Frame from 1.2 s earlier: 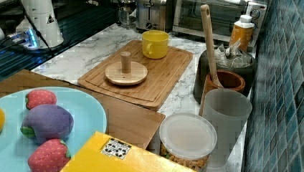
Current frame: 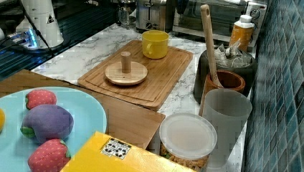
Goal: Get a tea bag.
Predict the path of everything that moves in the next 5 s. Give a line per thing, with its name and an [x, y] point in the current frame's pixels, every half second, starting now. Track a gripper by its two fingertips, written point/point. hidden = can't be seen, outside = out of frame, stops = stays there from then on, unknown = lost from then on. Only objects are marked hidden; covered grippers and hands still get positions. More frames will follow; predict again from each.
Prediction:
white tea bag: [234, 49] [234, 49] [234, 49] [234, 49] [234, 49] [234, 49] [234, 49] [237, 50] [240, 50] [240, 38] [238, 19]
black robot gripper: outside outside outside outside [215, 34]/[242, 29] [216, 39]/[242, 34] [217, 44]/[243, 39] [224, 47]/[241, 44] [231, 51]/[238, 49] [232, 40]/[236, 39] [230, 20]/[234, 19]

